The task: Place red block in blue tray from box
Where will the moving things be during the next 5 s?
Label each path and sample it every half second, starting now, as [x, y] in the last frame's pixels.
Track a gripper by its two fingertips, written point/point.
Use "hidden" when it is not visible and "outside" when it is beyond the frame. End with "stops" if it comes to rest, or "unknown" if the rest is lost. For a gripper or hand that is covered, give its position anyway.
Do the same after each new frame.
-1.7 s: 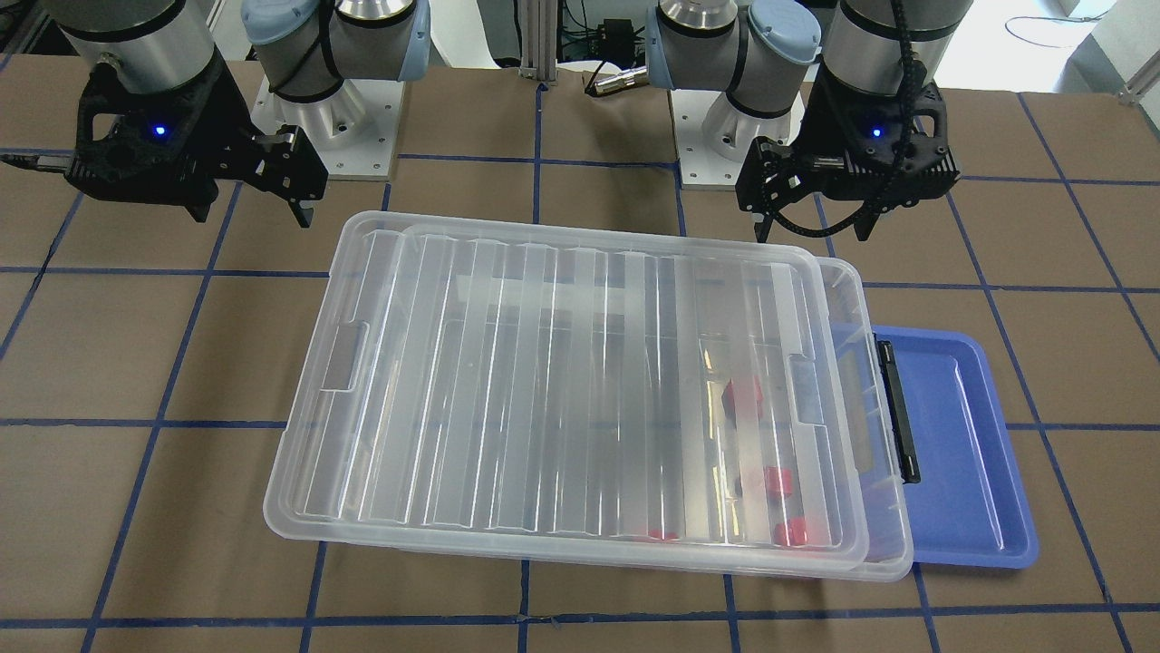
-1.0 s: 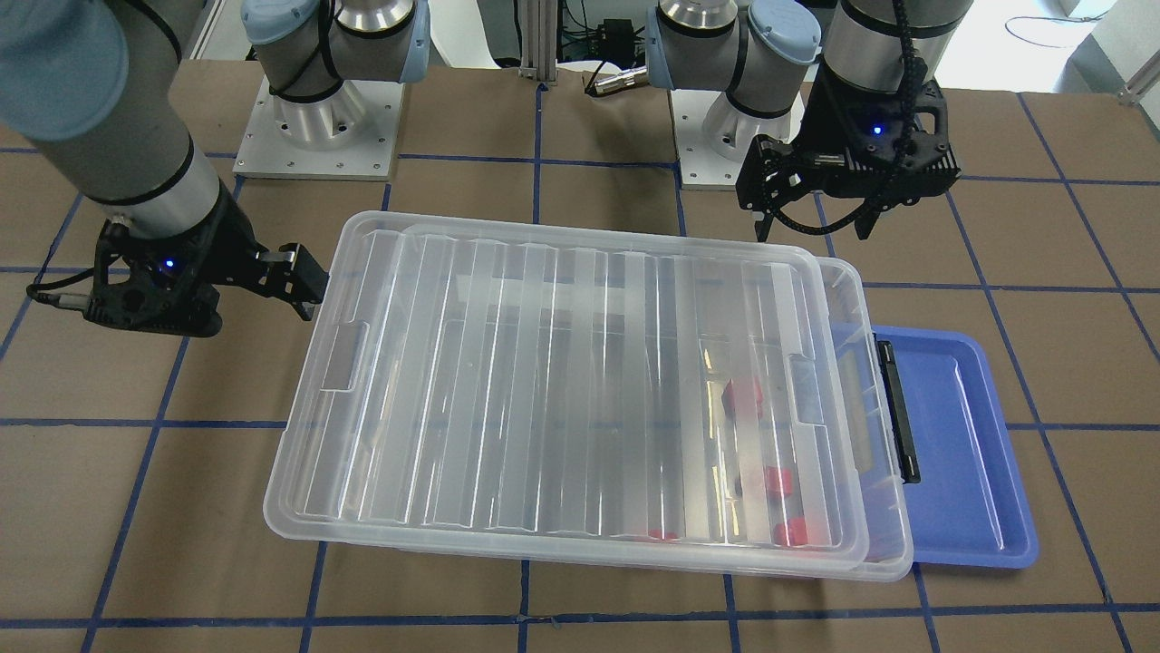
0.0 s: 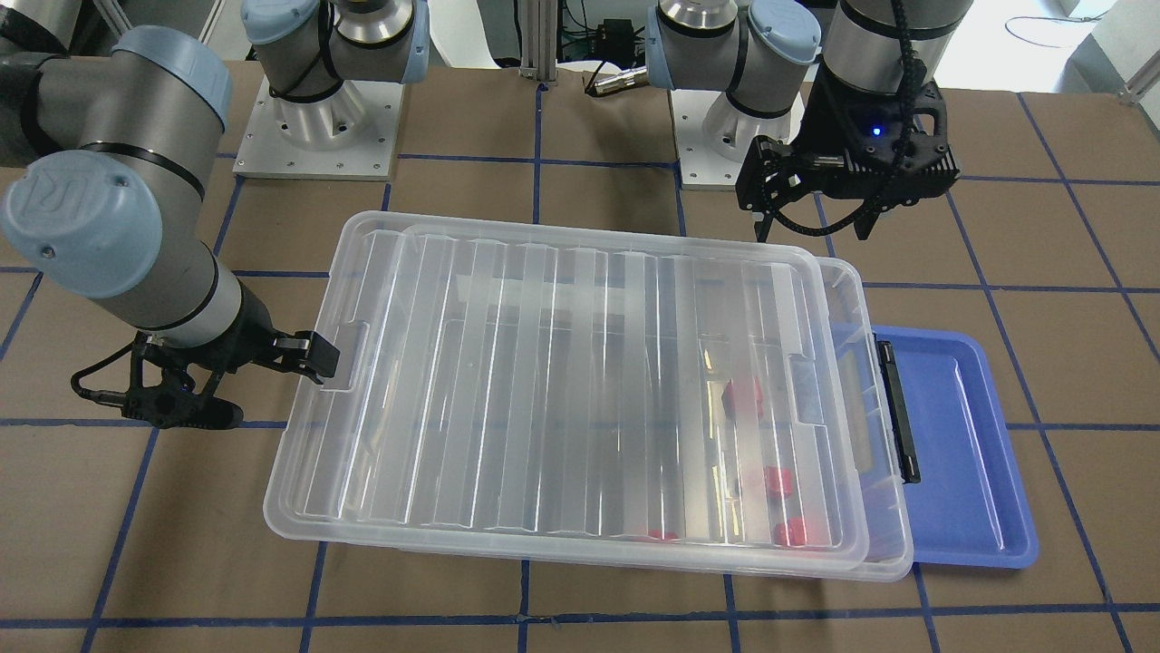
clear plastic box lid: [571, 386] [564, 386] [552, 386] [527, 385] [502, 383] [475, 381] [444, 378] [417, 376] [395, 375] stops
robot's right gripper: [319, 374]/[239, 363] [320, 379]/[241, 368] [293, 384]/[214, 372] [265, 387]/[185, 375] [247, 382]/[162, 373] [234, 378]/[146, 373] [197, 374]/[106, 370] [175, 371]/[81, 369] [150, 367]/[55, 367] [140, 333]/[40, 330] [138, 267]/[35, 255]

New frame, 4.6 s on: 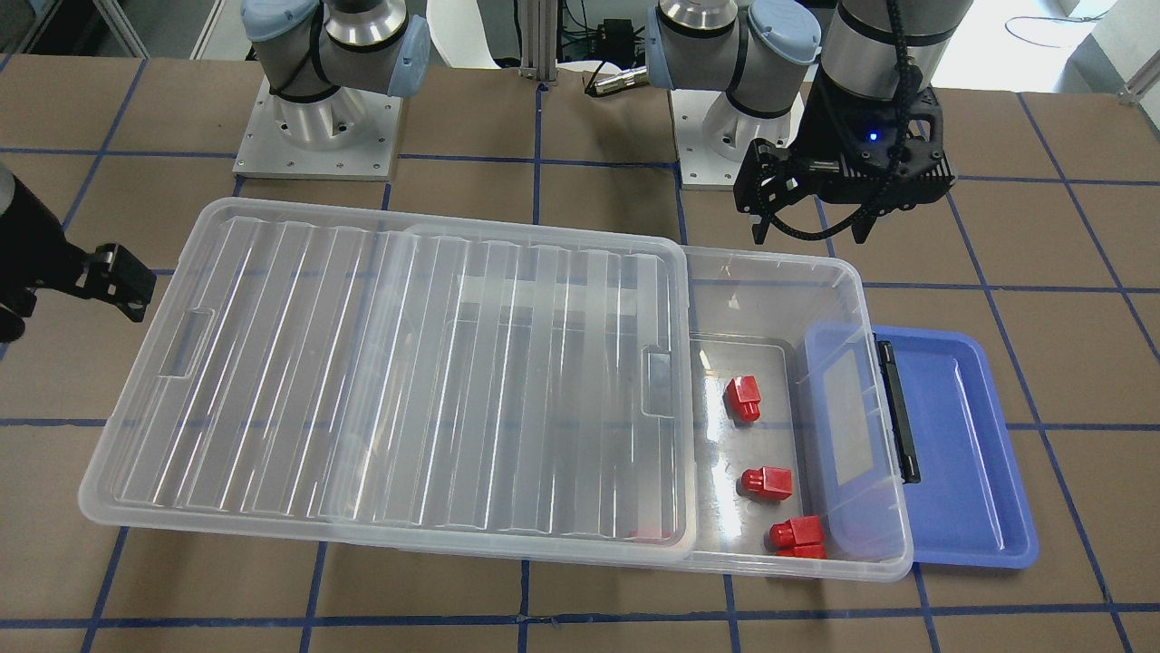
robot's left gripper: [851, 239]/[760, 240] [851, 248]/[762, 248] [860, 280]/[775, 278] [836, 323]/[762, 327] [815, 340]/[745, 346] [792, 347]/[726, 351] [778, 357]/[714, 360] [774, 366]/[713, 371] [767, 376]/[707, 381] [757, 384]/[711, 390] [748, 390]/[727, 393]
robot's right gripper: [138, 316]/[36, 310] [140, 266]/[38, 254] [147, 282]/[47, 271] [147, 282]/[47, 272] [146, 274]/[45, 262] stops

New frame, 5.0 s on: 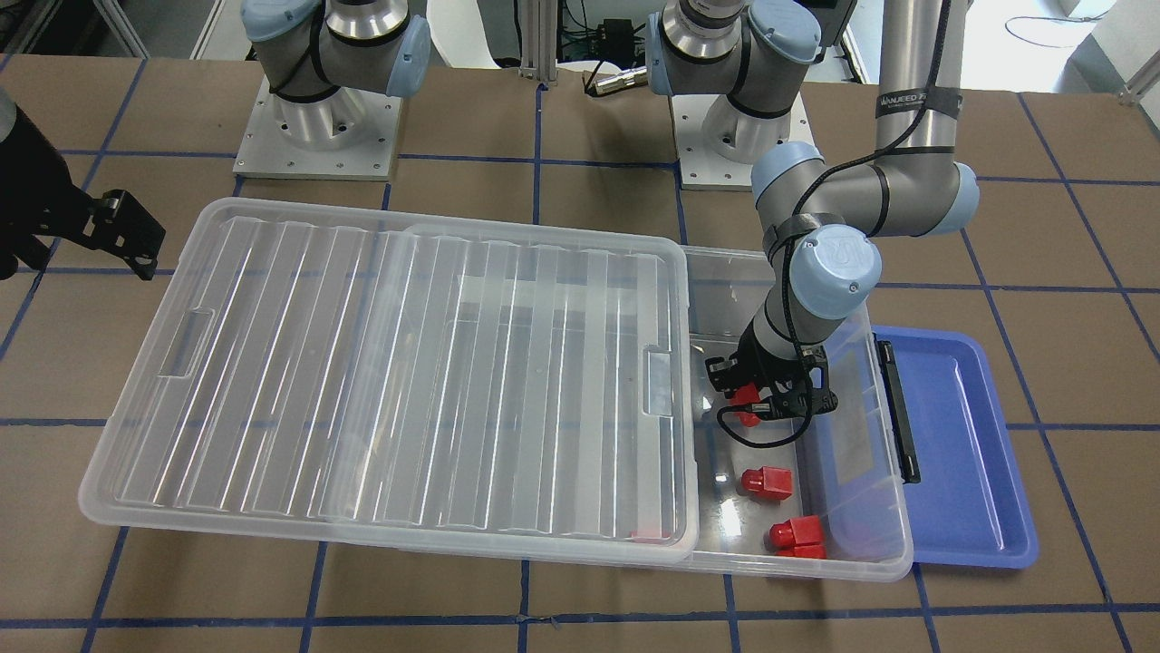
clear plastic box lid: [395, 375] [395, 375] [395, 375] [395, 375] [395, 375] [395, 375] [407, 376] [420, 377] [442, 378] [476, 380] [511, 382]
red block: [745, 401] [778, 366] [834, 348] [938, 364] [962, 398] [945, 440] [936, 445] [929, 449] stops
robot's left gripper: [748, 390]/[727, 392] [766, 365]/[743, 368] [830, 314]/[802, 317] [953, 330]/[924, 330] [978, 409]/[953, 408] [948, 429]/[926, 428] [943, 438]/[921, 438] [969, 425]/[925, 423] [1014, 382]/[943, 379] [985, 316]/[901, 313] [885, 256]/[795, 251]
robot's right gripper: [147, 272]/[47, 261] [147, 272]/[47, 261] [147, 275]/[48, 264] [141, 293]/[43, 283] [91, 322]/outside [106, 338]/[21, 323] [123, 349]/[40, 335] [146, 354]/[63, 344] [175, 360]/[91, 354] [206, 365]/[121, 362] [254, 371]/[170, 367]

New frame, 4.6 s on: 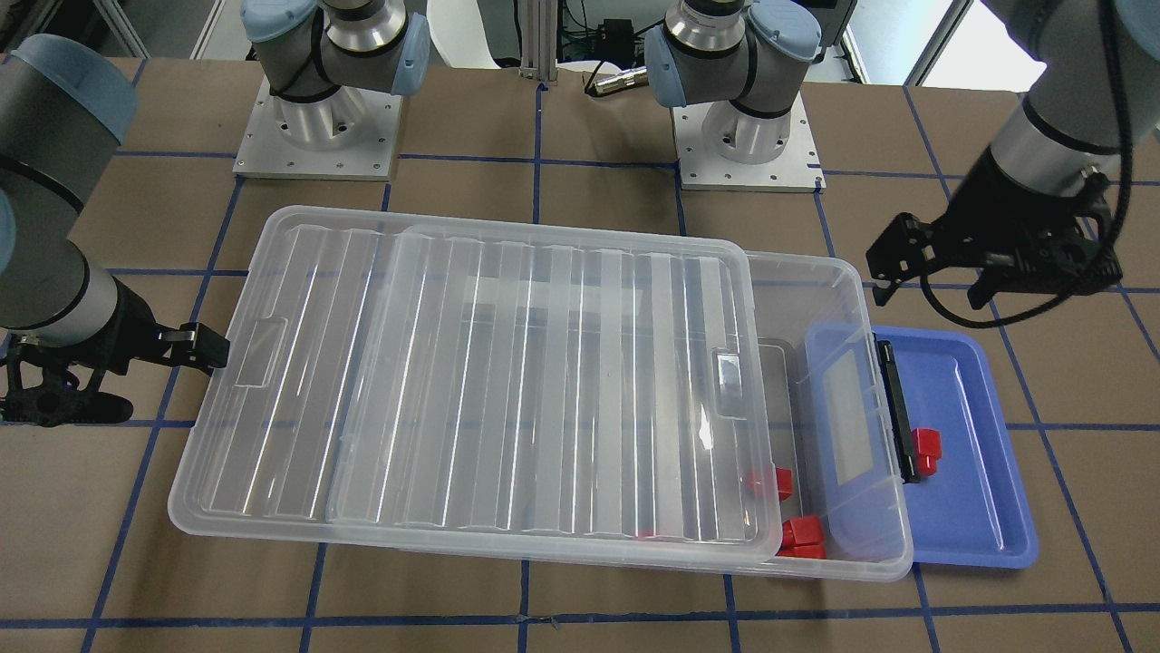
clear plastic box lid: [482, 381] [518, 383] [554, 385] [582, 386] stops
robot's left gripper: [966, 305]/[880, 301] [870, 245]/[780, 241] [842, 233]/[750, 229] [852, 247]/[763, 245] [851, 247]/[762, 246] [852, 245]/[763, 244] [853, 241]/[764, 239] stops
robot's right gripper: [214, 367]/[129, 364] [262, 372]/[179, 367] [299, 371]/[217, 366] [311, 371]/[229, 366] [311, 371]/[229, 366] [290, 367]/[203, 361] [285, 316]/[192, 311] [278, 255]/[183, 247] [285, 233]/[191, 226] stops

